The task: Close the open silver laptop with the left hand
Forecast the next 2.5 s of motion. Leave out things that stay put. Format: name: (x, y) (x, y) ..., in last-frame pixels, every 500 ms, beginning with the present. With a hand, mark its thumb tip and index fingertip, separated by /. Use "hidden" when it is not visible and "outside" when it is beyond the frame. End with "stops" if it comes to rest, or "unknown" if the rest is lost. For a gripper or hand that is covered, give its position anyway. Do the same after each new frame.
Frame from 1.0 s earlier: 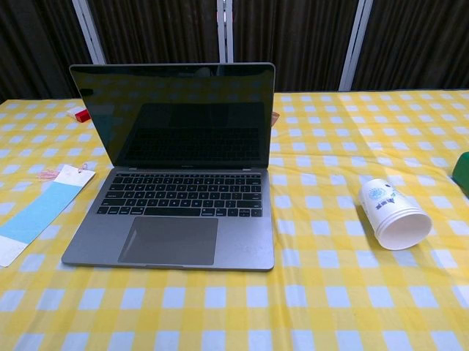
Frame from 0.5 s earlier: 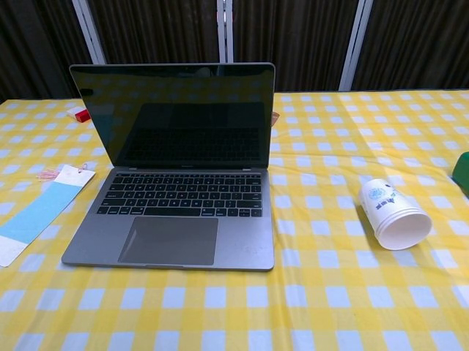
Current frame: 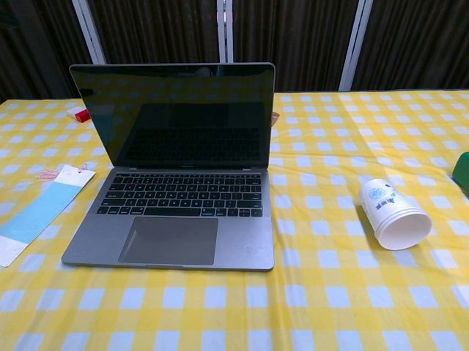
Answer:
silver laptop: (178, 165) (178, 165) (176, 170) (175, 189) (175, 217) (174, 220)
robot hand: outside (92, 23)/(143, 25) (90, 45)/(140, 60) (85, 81)/(138, 103) (91, 145)/(143, 166) (106, 190)/(154, 208)

